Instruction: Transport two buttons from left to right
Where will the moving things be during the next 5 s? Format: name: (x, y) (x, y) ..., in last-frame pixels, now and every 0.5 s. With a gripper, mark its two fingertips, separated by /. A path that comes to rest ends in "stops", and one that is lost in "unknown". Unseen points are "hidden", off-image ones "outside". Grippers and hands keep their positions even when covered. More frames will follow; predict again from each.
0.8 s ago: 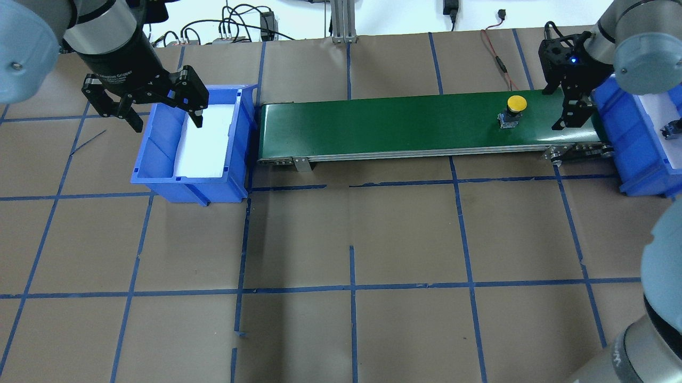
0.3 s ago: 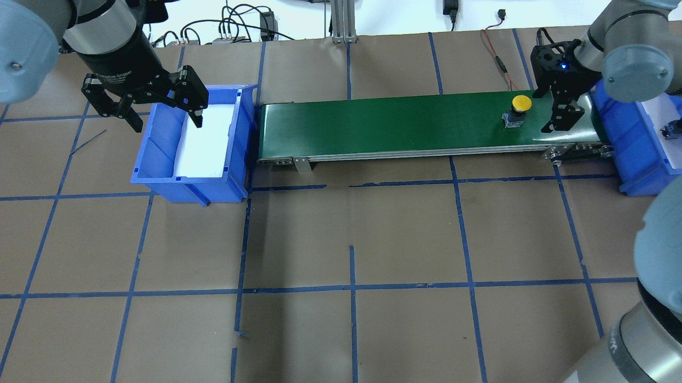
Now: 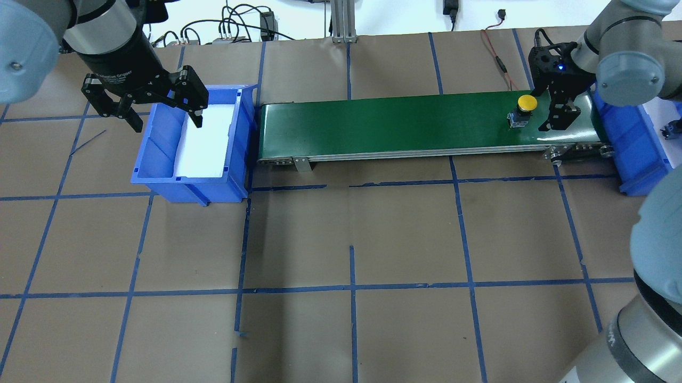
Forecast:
yellow push button: (523, 111) (530, 111) (535, 109) (541, 105) (577, 92) (647, 92) (674, 117) (668, 126) stops
robot's right gripper: (544, 127)/(537, 95) (540, 128)/(534, 96) (539, 128)/(533, 98) (538, 124)/(534, 104) (567, 102)/(565, 88) (668, 99)/(663, 85) (671, 127)/(666, 113) (656, 139)/(651, 125) (670, 140)/(660, 109) outside outside

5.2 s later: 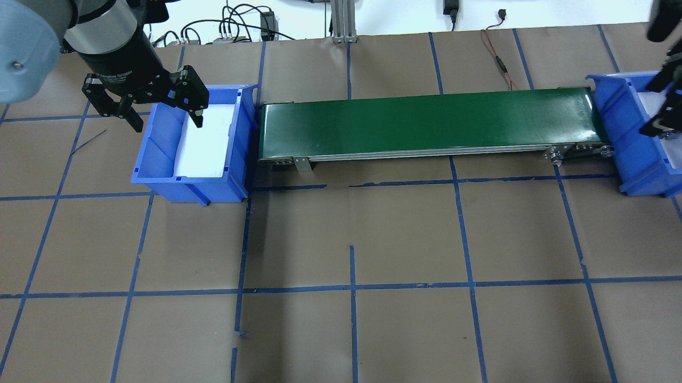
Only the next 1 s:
robot's right gripper: (646, 131)/(652, 90) (473, 132)/(515, 103) (447, 125)/(501, 111)

